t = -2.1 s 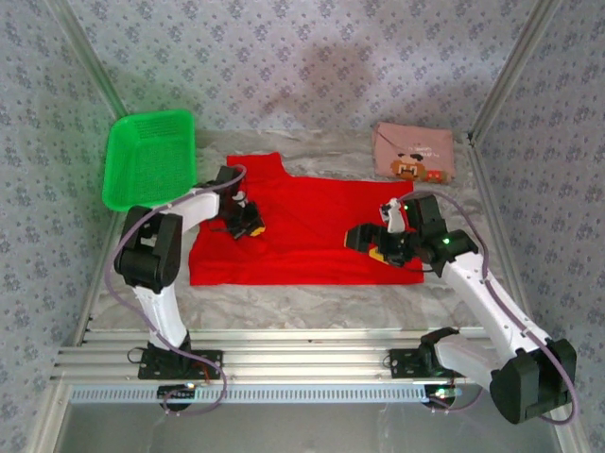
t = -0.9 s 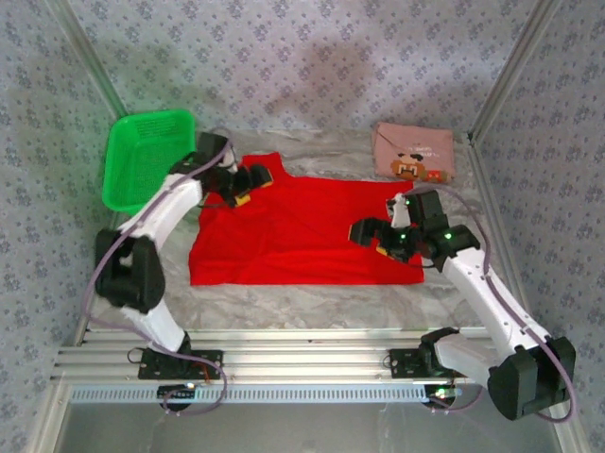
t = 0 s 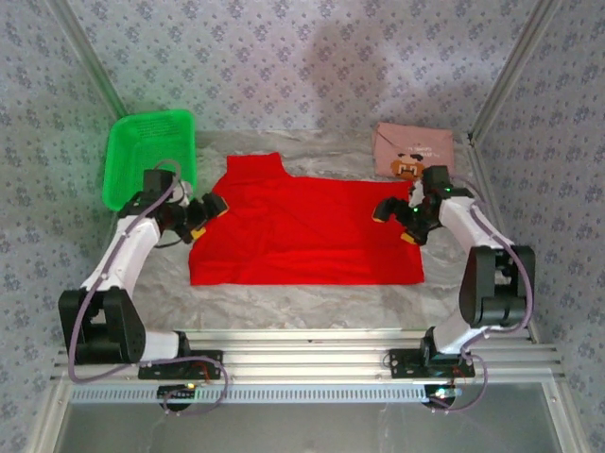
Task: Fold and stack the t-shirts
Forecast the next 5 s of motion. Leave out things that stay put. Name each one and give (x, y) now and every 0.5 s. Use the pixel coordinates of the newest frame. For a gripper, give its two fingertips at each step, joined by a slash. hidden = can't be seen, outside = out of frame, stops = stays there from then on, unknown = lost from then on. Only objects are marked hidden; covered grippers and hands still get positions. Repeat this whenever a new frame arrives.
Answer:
red t-shirt: (304, 229) (304, 229) (300, 255) stops
robot's left gripper: (205, 229)/(225, 210) (222, 257)/(225, 255) (213, 288)/(219, 281) (203, 202)/(222, 184) (216, 175)/(234, 162) (215, 170)/(232, 158) (220, 182)/(234, 172) (220, 178)/(231, 171) (222, 178)/(228, 175) (240, 178)/(240, 178) (220, 146)/(220, 146)
robot's right gripper: (376, 219)/(401, 236) (369, 237)/(381, 245) (364, 266)/(381, 274) (382, 224)/(406, 239) (396, 207)/(414, 219) (400, 211)/(413, 219) (403, 215)/(406, 217) (402, 220)/(403, 221) (400, 219)/(401, 220) (400, 220)/(401, 220) (402, 206)/(403, 207)

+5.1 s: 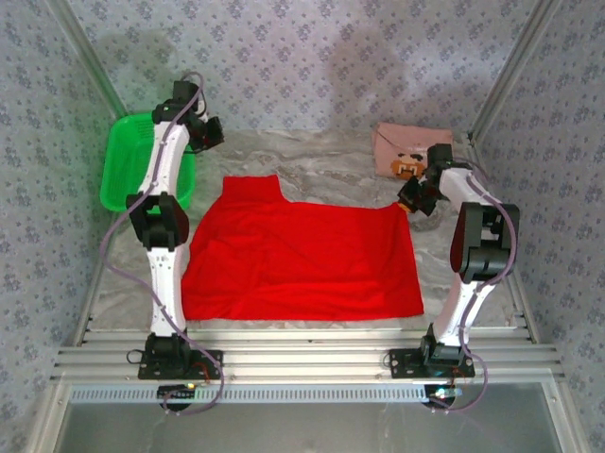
red t-shirt: (299, 257) (299, 257) (299, 257) (299, 257) (298, 255) (296, 249) (296, 253) (298, 267) (299, 271) stops
robot's left gripper: (219, 143)/(219, 143) (217, 177)/(231, 171) (221, 182)/(234, 178) (225, 180)/(228, 179) (228, 167)/(228, 167) (217, 145)/(217, 145) (209, 163)/(209, 163) (205, 209)/(205, 209) (197, 248)/(197, 248) (193, 263)/(193, 263) (191, 274)/(191, 274)
robot's right gripper: (402, 205)/(402, 206) (401, 208)/(402, 209) (401, 212)/(401, 212) (399, 213)/(400, 214) (401, 208)/(401, 208) (403, 201)/(404, 201) (405, 206)/(405, 207) (405, 234)/(405, 235) (405, 255)/(405, 255) (407, 260)/(407, 261) (410, 254)/(410, 255)

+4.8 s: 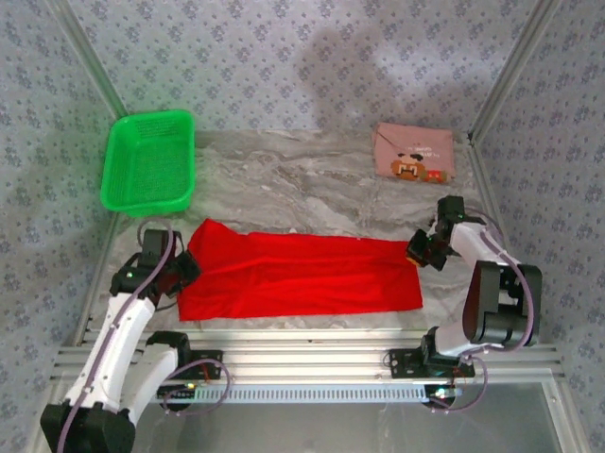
robot's left gripper: (193, 271)/(193, 271) (189, 267)/(189, 267) (194, 276)/(194, 276) (190, 303)/(203, 288) (199, 258)/(219, 243) (226, 270)/(243, 264) (234, 267)/(246, 266) (245, 268)/(249, 269) (223, 268)/(242, 268) (232, 265)/(248, 265) (241, 265)/(251, 265)
robot's right gripper: (409, 258)/(410, 259) (409, 255)/(410, 255) (409, 256)/(409, 256) (406, 254)/(412, 258) (392, 226)/(415, 241) (353, 242)/(379, 249) (336, 253)/(362, 251) stops

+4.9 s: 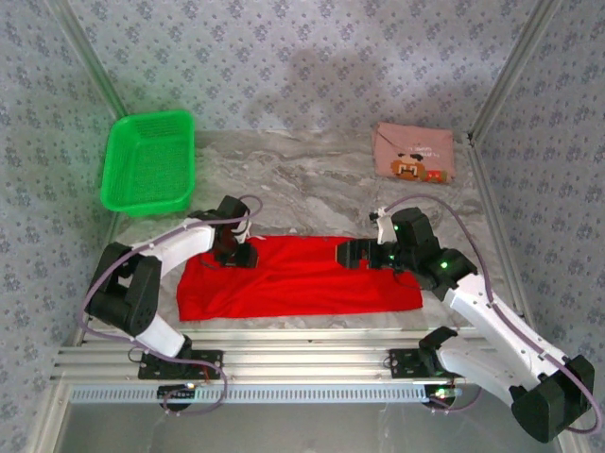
red t-shirt: (299, 276) (299, 276) (299, 276) (299, 276) (299, 276) (299, 276) (299, 276) (299, 276) (300, 270) (302, 261) (302, 259)
robot's left gripper: (240, 264)/(252, 265) (245, 267)/(247, 268) (253, 284)/(253, 284) (255, 295)/(255, 295) (259, 301)/(260, 301) (262, 311)/(277, 312) (236, 258)/(259, 249) (209, 269)/(228, 257) (208, 265)/(225, 253) (219, 235)/(235, 225) (223, 227)/(239, 219)
robot's right gripper: (337, 252)/(364, 250) (337, 251)/(364, 250) (338, 251)/(365, 250) (338, 250)/(366, 250) (340, 250)/(367, 250) (343, 250)/(370, 252) (342, 251)/(371, 255) (348, 255)/(379, 264) (367, 254)/(395, 268) (400, 250)/(419, 268) (396, 268)/(406, 277)

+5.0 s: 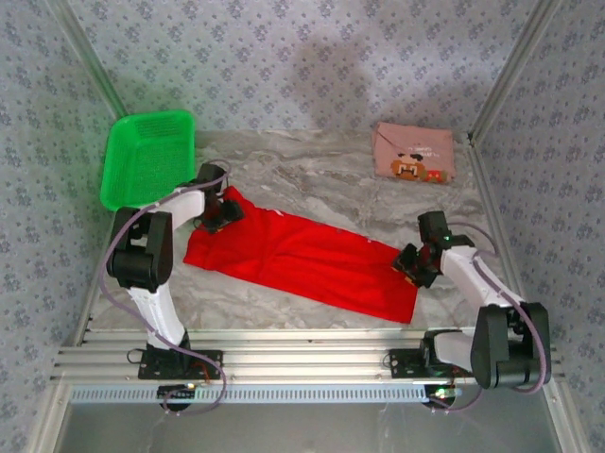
robot's left gripper: (223, 227)/(239, 219) (224, 227)/(240, 219) (224, 227)/(240, 220) (224, 227)/(240, 220) (224, 227)/(240, 220) (225, 223)/(241, 216) (230, 211)/(246, 205) stops
robot's right gripper: (396, 268)/(406, 277) (397, 271)/(405, 276) (405, 271)/(414, 276) (410, 269)/(411, 270) (414, 263)/(415, 263) (414, 284)/(415, 284) (406, 273)/(420, 284) (399, 268)/(410, 277) (399, 271)/(399, 272) (391, 275)/(392, 275) (391, 266)/(402, 276)

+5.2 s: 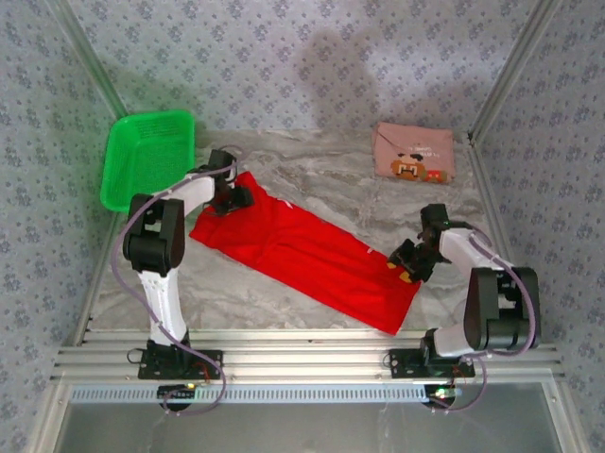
red t-shirt: (304, 252) (313, 247) (321, 242) (330, 237) (330, 234) (330, 234) (330, 232) (329, 219) (328, 214) stops
robot's left gripper: (233, 211)/(249, 205) (233, 210)/(249, 204) (247, 189)/(262, 183) (285, 164)/(299, 157) (292, 153)/(306, 141) (277, 168)/(299, 159) (287, 216)/(307, 210) (296, 188)/(315, 182) (291, 178)/(312, 169) (278, 248)/(297, 240) (292, 262)/(311, 256)
robot's right gripper: (391, 267)/(400, 276) (386, 270)/(387, 270) (385, 274)/(392, 280) (391, 278)/(399, 285) (360, 279)/(368, 286) (378, 252)/(392, 260) (378, 286)/(392, 293) (349, 282)/(364, 291) (351, 266)/(371, 278) (356, 288)/(371, 299) (358, 285)/(367, 293)

